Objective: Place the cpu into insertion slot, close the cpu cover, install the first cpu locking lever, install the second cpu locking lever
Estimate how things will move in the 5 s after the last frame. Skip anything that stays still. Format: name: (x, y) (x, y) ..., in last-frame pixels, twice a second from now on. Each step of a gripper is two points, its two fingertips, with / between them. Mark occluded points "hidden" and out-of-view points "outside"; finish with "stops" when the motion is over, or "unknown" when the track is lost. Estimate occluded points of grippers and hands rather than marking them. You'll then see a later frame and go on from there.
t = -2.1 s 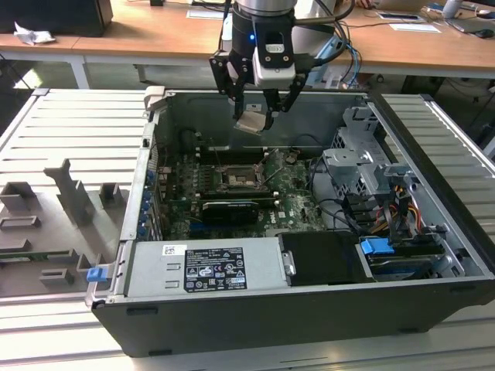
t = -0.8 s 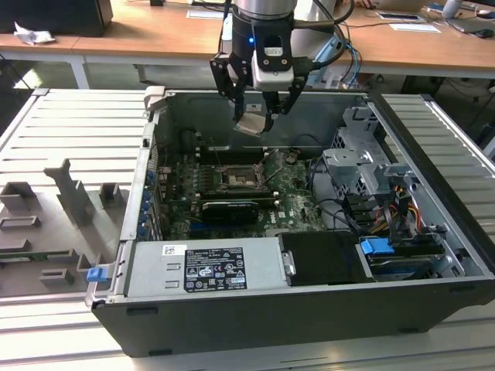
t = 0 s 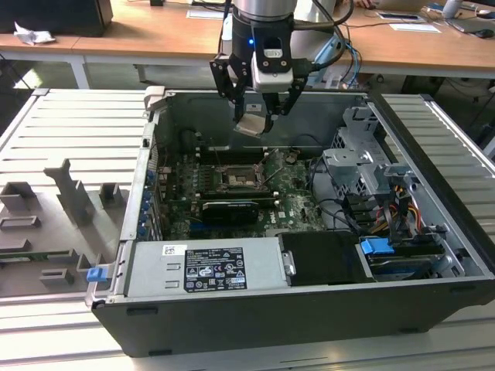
square silver CPU: (251, 125) (251, 126) (251, 127) (251, 128) (251, 129) (252, 131) (252, 132) (252, 134) (252, 135) (252, 140) (252, 143)
gripper: (266, 131)/(241, 123) (266, 132)/(241, 124) (266, 133)/(241, 125) (265, 134)/(241, 126) (266, 136)/(242, 126) (266, 137)/(242, 127) (266, 139)/(243, 128) (266, 141)/(244, 129) (265, 144)/(246, 131) (265, 149)/(247, 135) (264, 152)/(249, 137)

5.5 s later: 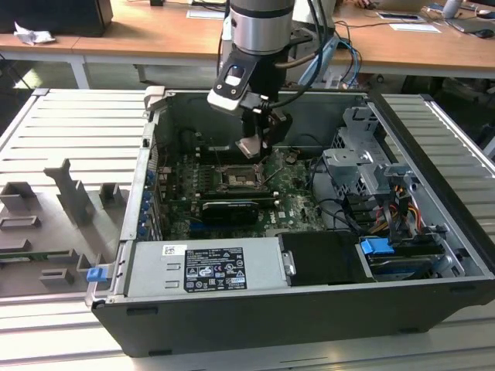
square silver CPU: (252, 147) (252, 149) (252, 151) (252, 153) (251, 155) (251, 155) (251, 155) (251, 156) (251, 157) (251, 161) (251, 163)
gripper: (263, 157)/(250, 141) (262, 161)/(252, 144) (261, 164)/(252, 148) (261, 165)/(252, 148) (261, 165)/(252, 148) (261, 166)/(252, 149) (261, 166)/(252, 149) (261, 167)/(252, 150) (261, 168)/(252, 151) (259, 172)/(251, 156) (258, 174)/(252, 157)

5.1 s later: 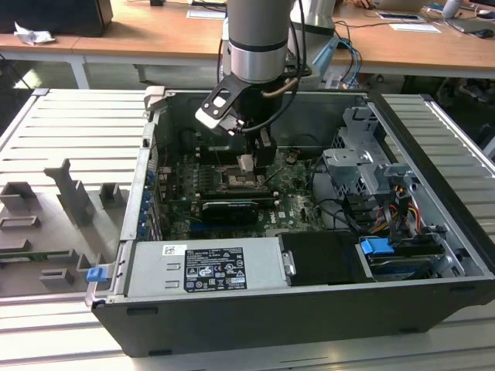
gripper: (258, 175)/(253, 157) (258, 176)/(252, 159) (258, 177)/(252, 160) (257, 179)/(253, 161) (256, 180)/(252, 163) (256, 181)/(252, 164) stops

